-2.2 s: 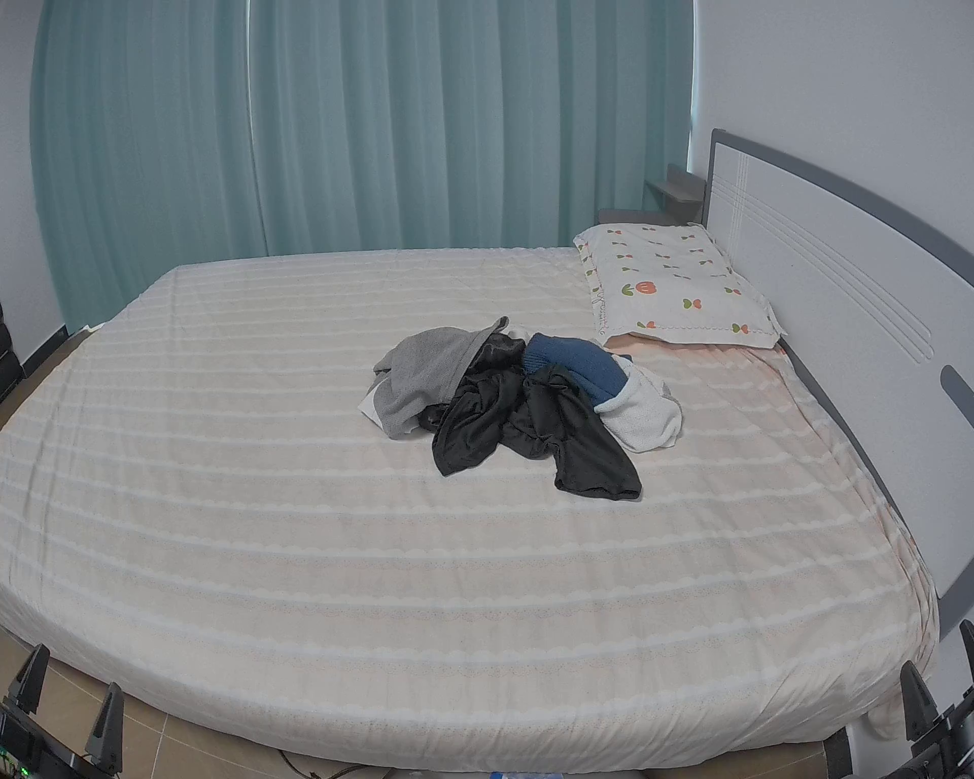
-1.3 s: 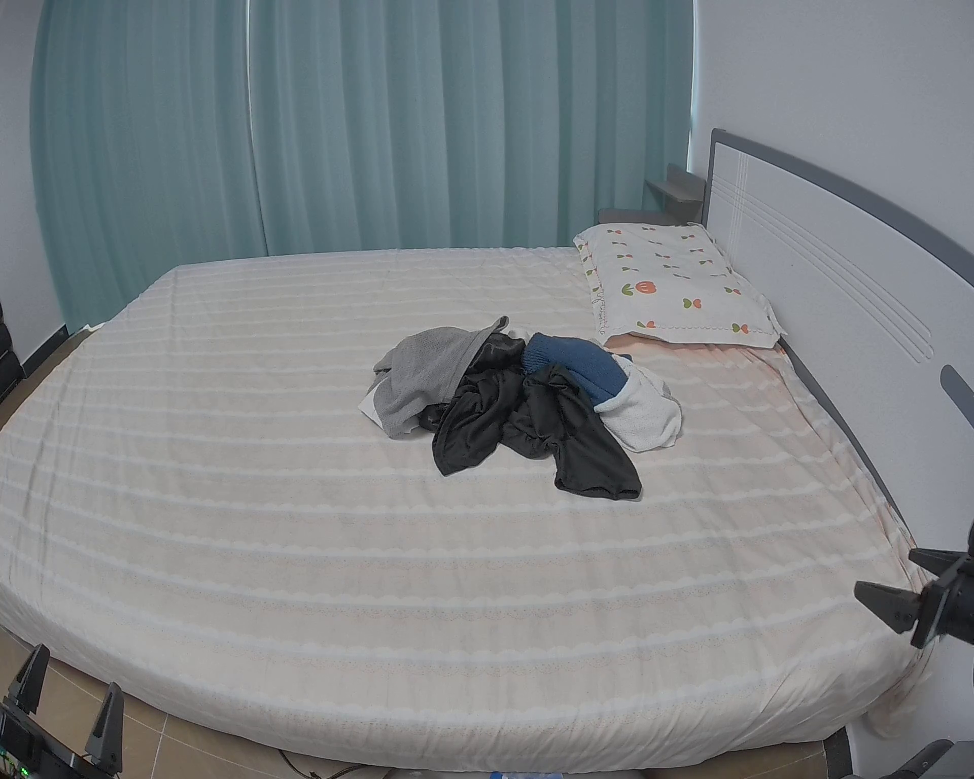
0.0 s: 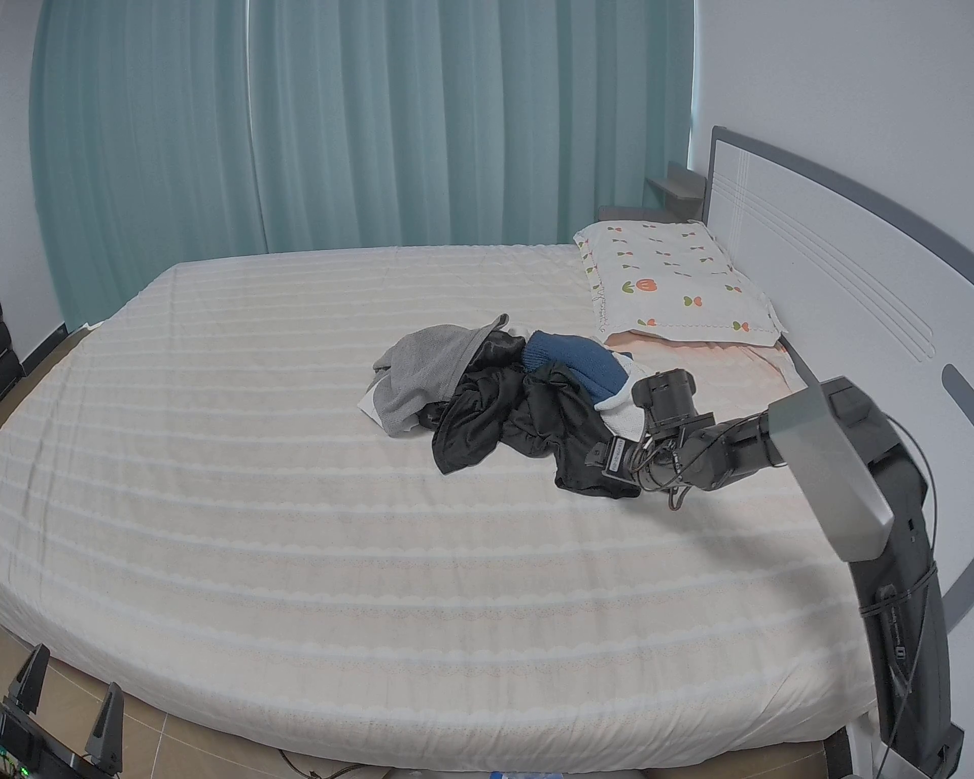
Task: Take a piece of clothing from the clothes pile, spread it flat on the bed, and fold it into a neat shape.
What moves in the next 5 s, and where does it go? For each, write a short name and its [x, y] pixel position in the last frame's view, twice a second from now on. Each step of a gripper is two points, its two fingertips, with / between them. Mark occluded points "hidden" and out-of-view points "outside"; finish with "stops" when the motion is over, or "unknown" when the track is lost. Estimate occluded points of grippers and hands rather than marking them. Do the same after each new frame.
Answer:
black T-shirt: [536, 429] [536, 429] [536, 428] [541, 430] [557, 441] [590, 466] [615, 485] [612, 484] [614, 484] [622, 477] [631, 470]
robot's left gripper: [47, 648]/[116, 686] [47, 648]/[116, 686] [47, 648]/[116, 686] [47, 648]/[116, 686] [47, 648]/[116, 686] [48, 648]/[117, 686] [23, 619]/[87, 664] [114, 601]/[184, 657] [230, 580]/[303, 613] [379, 543]/[454, 567] [442, 523]/[510, 544]
robot's right gripper: [590, 457]/[647, 476] [584, 475]/[630, 492] [605, 465]/[609, 467] [625, 489]/[630, 490] [678, 461]/[682, 464] [728, 390]/[731, 393] [726, 381]/[729, 384] [716, 380]/[719, 383] [720, 378]/[723, 381] [742, 356]/[745, 360] [748, 345]/[751, 349]

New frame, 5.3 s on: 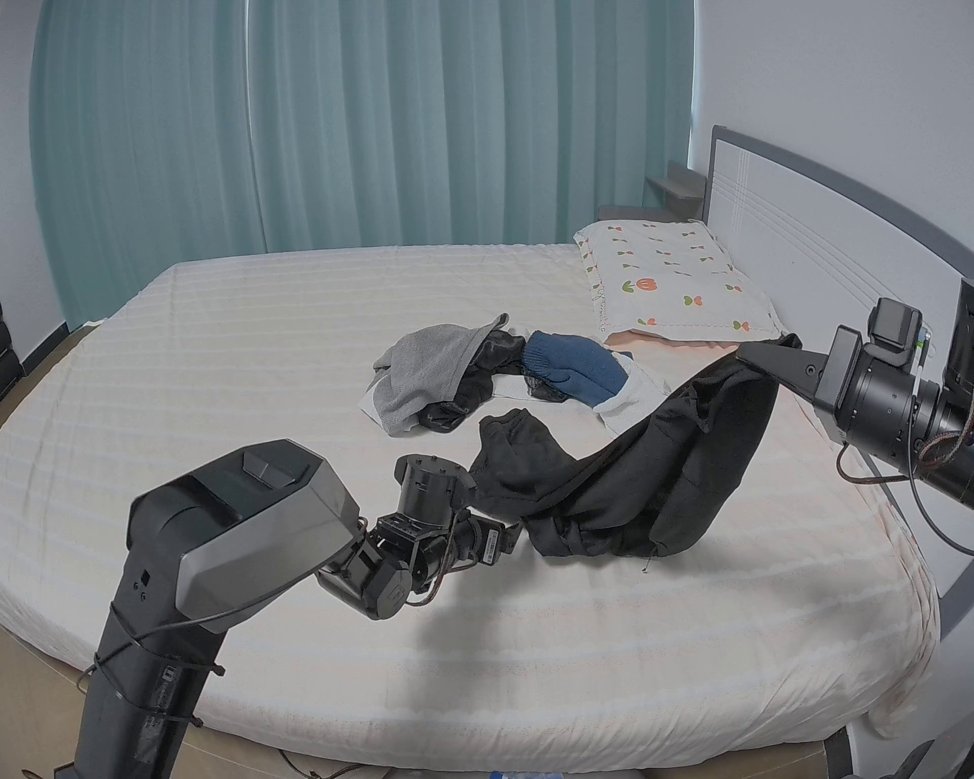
black T-shirt: [636, 466] [629, 474] [622, 483] [621, 488] [606, 467] [560, 517] [549, 520] [550, 511] [552, 513] [555, 511] [580, 510]
robot's left gripper: [447, 500]/[512, 519] [464, 498]/[473, 501] [457, 502]/[460, 503] [426, 481]/[431, 480] [383, 419]/[387, 417] [387, 495]/[391, 492] [386, 509]/[390, 506] [387, 493]/[390, 490] [387, 488]/[391, 485] [377, 484]/[380, 481] [364, 474]/[368, 470]
robot's right gripper: [747, 337]/[750, 341] [749, 339]/[752, 343] [748, 352]/[751, 356] [728, 346]/[732, 350] [749, 279]/[751, 283] [690, 395]/[693, 399] [691, 418]/[694, 422] [697, 410]/[700, 414] [697, 408]/[700, 412] [703, 407]/[706, 410] [711, 393]/[714, 396]

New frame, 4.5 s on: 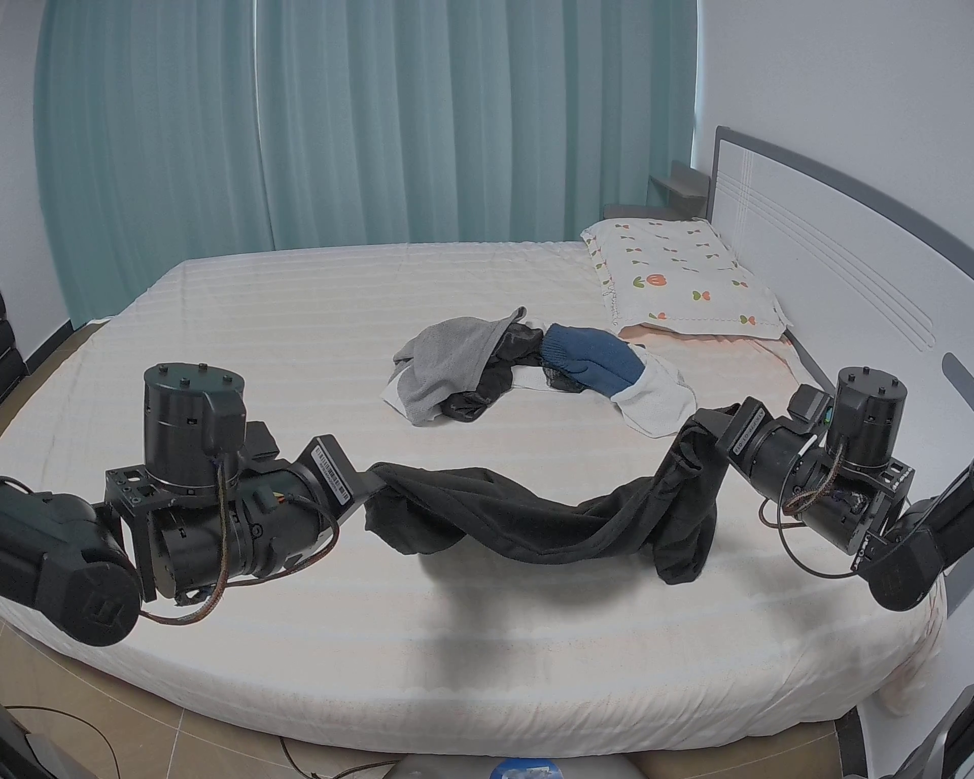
black T-shirt: [555, 511] [580, 510] [595, 508] [592, 512] [590, 514] [589, 513] [586, 520] [578, 530] [570, 534] [566, 455] [565, 429]
robot's left gripper: [377, 484]/[380, 481] [364, 474]/[368, 470] [358, 469]/[361, 465] [354, 471]/[357, 467] [346, 467]/[350, 464] [346, 469]/[349, 465] [337, 478]/[341, 474] [330, 515]/[334, 512] [311, 528]/[314, 525] [253, 354]/[256, 348] [322, 269]/[326, 264]
robot's right gripper: [703, 407]/[706, 410] [711, 393]/[714, 396] [718, 389]/[721, 393] [721, 386]/[724, 390] [728, 381]/[731, 385] [735, 378]/[738, 382] [734, 395]/[737, 398] [756, 416]/[759, 419] [807, 423]/[809, 427] [910, 187]/[911, 194] [839, 171]/[842, 177]

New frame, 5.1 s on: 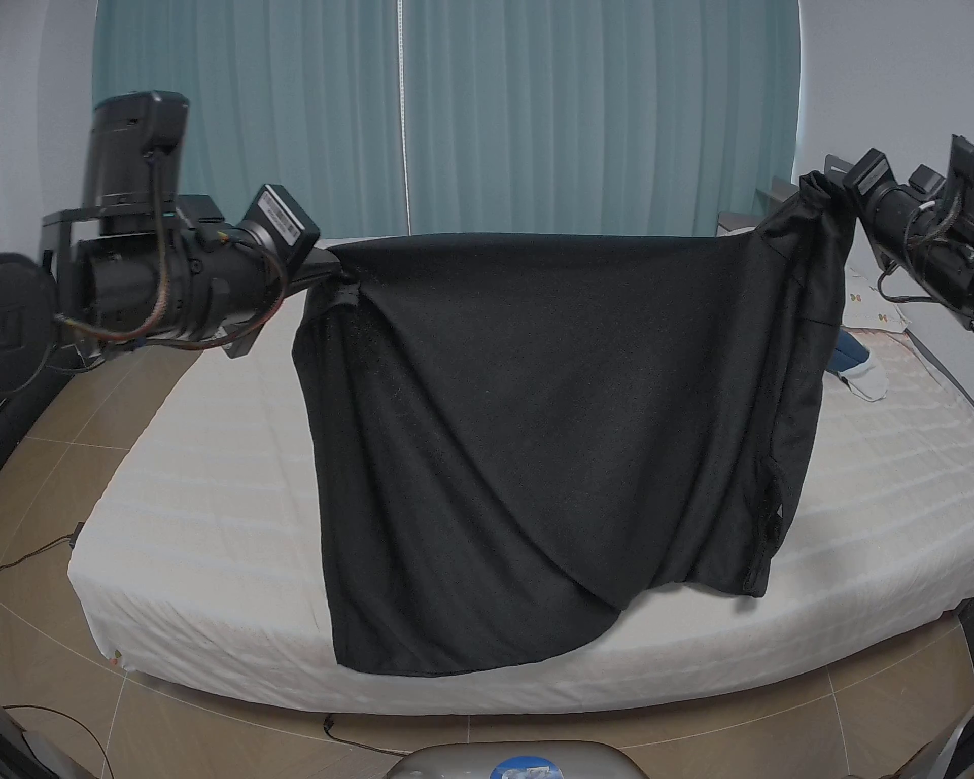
black T-shirt: [565, 429] [549, 478] [545, 539] [541, 565] [540, 569] [540, 569] [523, 559] [505, 549] [488, 542] [472, 540] [475, 525]
robot's left gripper: [334, 276]/[337, 271] [363, 344]/[366, 341] [393, 418]/[396, 415] [367, 471]/[416, 427] [349, 520]/[401, 474] [332, 584]/[384, 535] [326, 605]/[374, 551] [330, 604]/[377, 547] [323, 612]/[371, 556] [312, 632]/[360, 577] [279, 637]/[327, 589]
robot's right gripper: [824, 178]/[827, 183] [763, 244]/[766, 249] [717, 343]/[720, 346] [694, 382]/[733, 423] [710, 439]/[747, 481] [726, 473]/[763, 516] [730, 495]/[768, 537] [729, 497]/[766, 539] [716, 509]/[755, 549] [700, 529]/[740, 567] [697, 540]/[737, 577]

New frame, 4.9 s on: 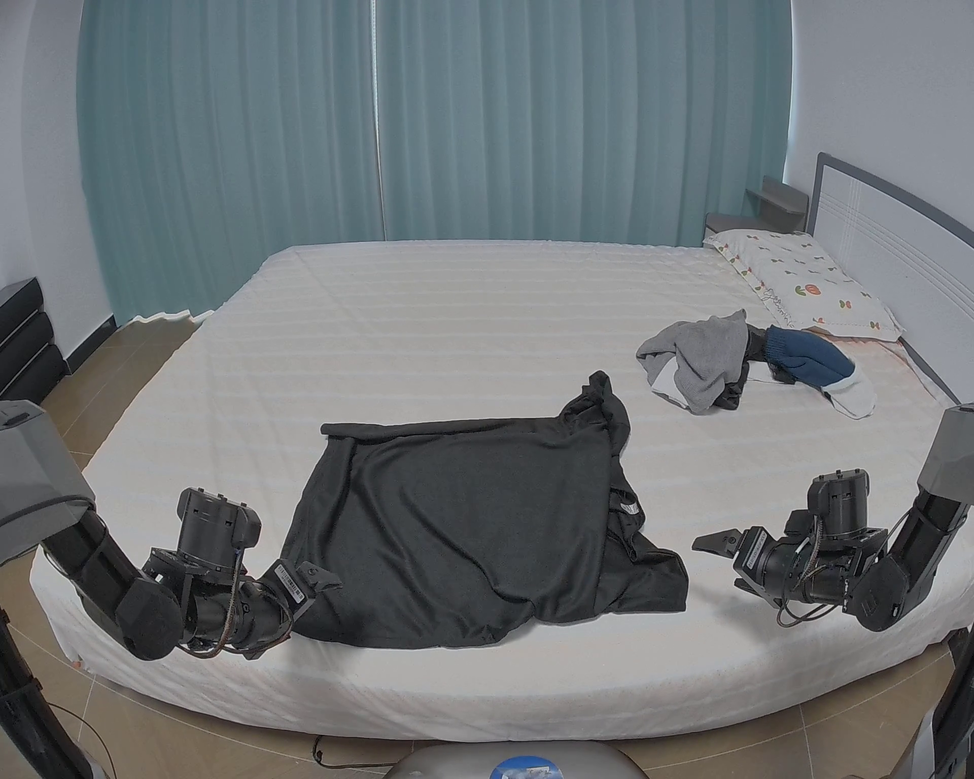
black T-shirt: [475, 525] [475, 525] [475, 525] [476, 519] [477, 511] [478, 498] [476, 487] stops
robot's left gripper: [283, 634]/[332, 585] [271, 636]/[316, 589] [278, 617]/[300, 592] [268, 578]/[270, 575] [252, 553]/[254, 550] [242, 520]/[243, 516] [244, 514]/[245, 509] [249, 522]/[250, 518] stops
robot's right gripper: [697, 538]/[737, 576] [695, 544]/[735, 581] [683, 553]/[725, 588] [659, 549]/[702, 581] [672, 541]/[674, 543] [667, 467]/[669, 470] [658, 415]/[660, 417] [631, 414]/[659, 440] [644, 438]/[684, 474] [622, 494]/[668, 517] [632, 509]/[636, 510]

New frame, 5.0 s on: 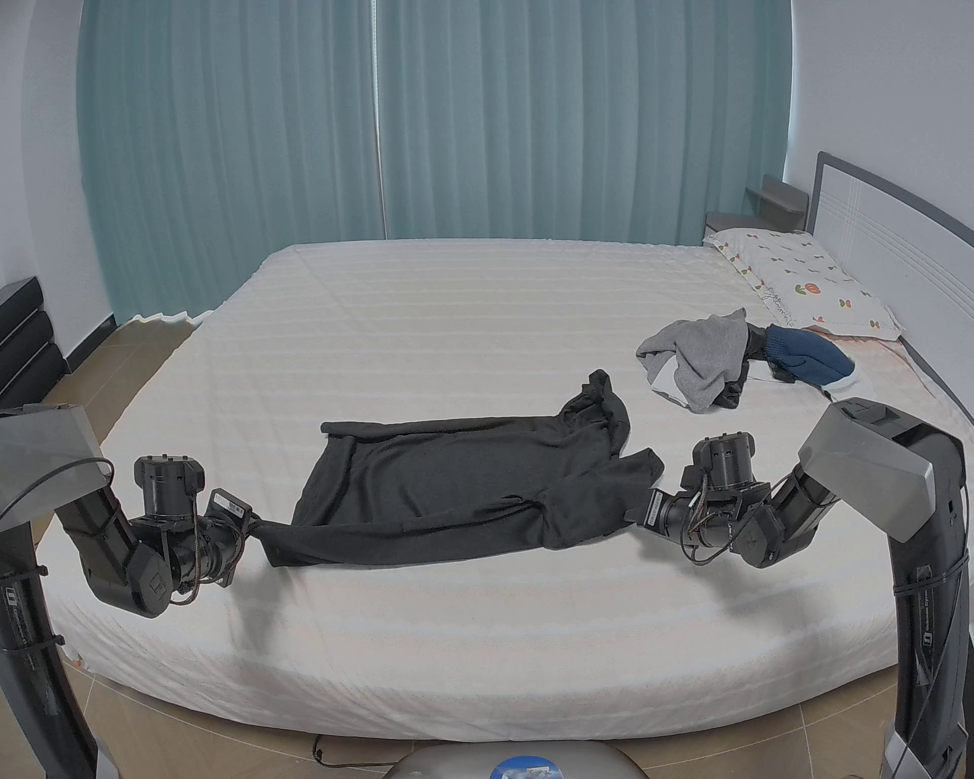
black T-shirt: [475, 485] [478, 488] [486, 509] [494, 530] [500, 548] [496, 557] [499, 557] [511, 557] [522, 565] [527, 581] [528, 591]
robot's left gripper: [251, 527]/[252, 523] [252, 532]/[253, 528] [251, 573]/[254, 570] [254, 617]/[258, 615] [249, 639]/[253, 637] [231, 654]/[283, 633] [230, 635]/[288, 602] [230, 629]/[287, 594] [237, 627]/[293, 590] [259, 616]/[310, 570] [290, 540]/[335, 489]
robot's right gripper: [632, 509]/[636, 510] [651, 511]/[654, 513] [703, 526]/[705, 527] [742, 595]/[745, 596] [753, 662]/[756, 662] [712, 655]/[763, 659] [696, 609]/[749, 624] [678, 566]/[727, 594] stops

